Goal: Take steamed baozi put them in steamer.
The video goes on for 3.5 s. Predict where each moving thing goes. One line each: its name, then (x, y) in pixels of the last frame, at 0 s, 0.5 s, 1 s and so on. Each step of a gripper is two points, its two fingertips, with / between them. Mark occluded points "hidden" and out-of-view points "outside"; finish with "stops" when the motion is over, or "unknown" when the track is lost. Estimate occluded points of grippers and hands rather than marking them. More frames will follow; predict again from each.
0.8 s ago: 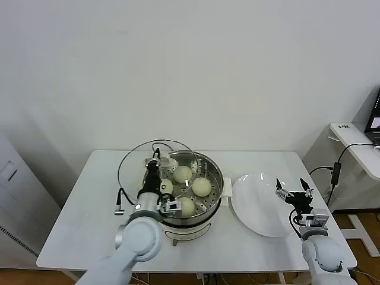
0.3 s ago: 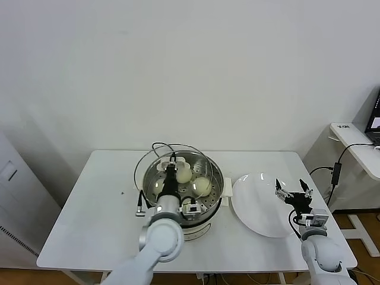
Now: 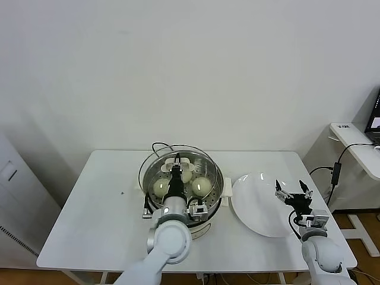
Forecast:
glass lid with white handle: (178, 179) (183, 182) stops
robot's left gripper: (176, 155)/(176, 157) (181, 160)/(181, 161) (183, 163)/(183, 165) (180, 163)/(180, 169) (173, 167)/(184, 185) (144, 144)/(168, 158) (100, 159)/(124, 161) (91, 183)/(114, 183)

